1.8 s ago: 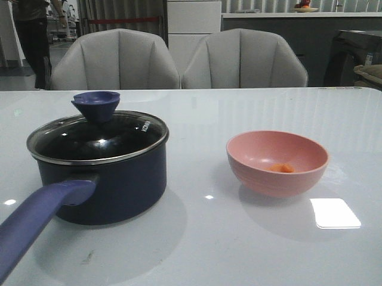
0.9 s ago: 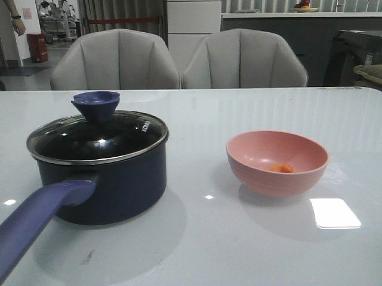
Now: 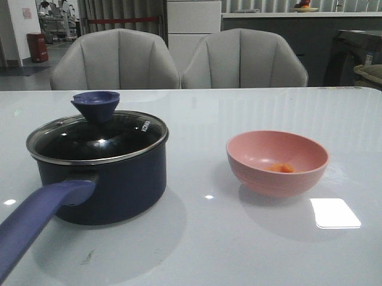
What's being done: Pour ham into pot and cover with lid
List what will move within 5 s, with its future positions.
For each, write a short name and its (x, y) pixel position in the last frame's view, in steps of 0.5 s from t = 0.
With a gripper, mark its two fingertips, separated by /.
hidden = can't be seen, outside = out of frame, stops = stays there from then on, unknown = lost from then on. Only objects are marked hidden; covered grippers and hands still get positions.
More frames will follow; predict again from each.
glass lid with blue knob: (97, 133) (97, 133) (97, 133) (97, 133) (97, 133) (97, 133) (97, 133) (97, 133) (95, 133) (86, 132) (50, 98)
left gripper: outside outside outside outside (18, 58)/(81, 56) (64, 99)/(125, 93) (71, 118)/(129, 113) (77, 115)/(129, 111) (76, 114)/(127, 110) (72, 112)/(123, 108) (29, 78)/(81, 74)

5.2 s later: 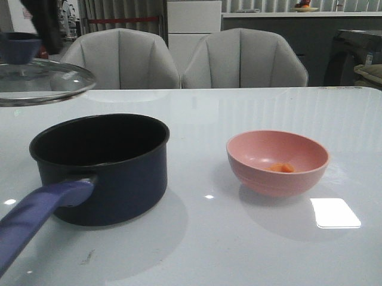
glass lid with blue knob: (29, 77) hidden hidden (3, 185) stops

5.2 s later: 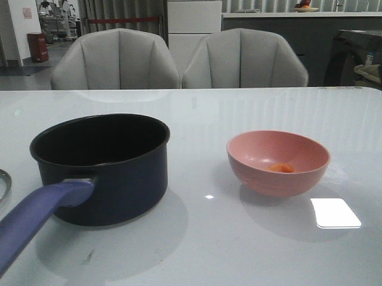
pink bowl: (278, 163) (278, 163) (276, 163) (214, 115) (152, 67) (119, 48) (102, 57) (93, 58) (113, 43) (147, 50) (263, 87)
orange ham slices: (281, 169) (281, 169) (277, 169) (215, 133) (153, 97) (123, 82) (112, 97) (104, 120) hidden hidden hidden
right gripper: outside (307, 135)/(350, 136) (305, 164)/(322, 162) (234, 106)/(252, 110) (162, 48)/(183, 58) (133, 48)/(144, 26) (129, 84)/(132, 42) (120, 87)/(130, 57) (135, 59)/(154, 30) (186, 54)/(205, 53) (292, 87)/(314, 79)

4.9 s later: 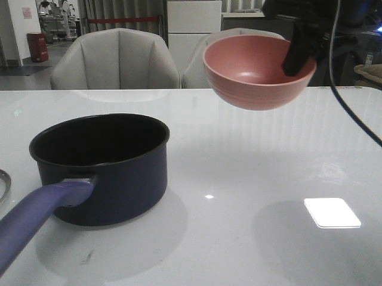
pink bowl: (259, 71) (276, 145) (279, 161) stops
right gripper: (289, 73)/(312, 64) (300, 140)/(322, 136) outside outside outside outside outside outside outside outside outside

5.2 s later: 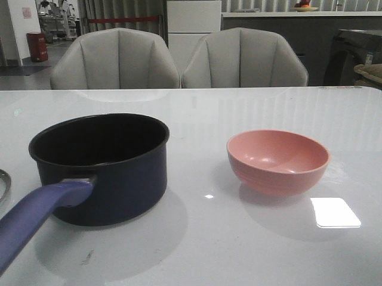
glass lid with blue knob: (4, 187) (5, 177) (6, 148) (20, 113) (56, 86) (95, 118) (97, 123) (96, 132) stops
left gripper: outside outside outside outside (24, 75)/(78, 72) (67, 106)/(116, 106) (70, 111)/(121, 111) (73, 111)/(128, 113) (51, 56)/(109, 58) outside outside

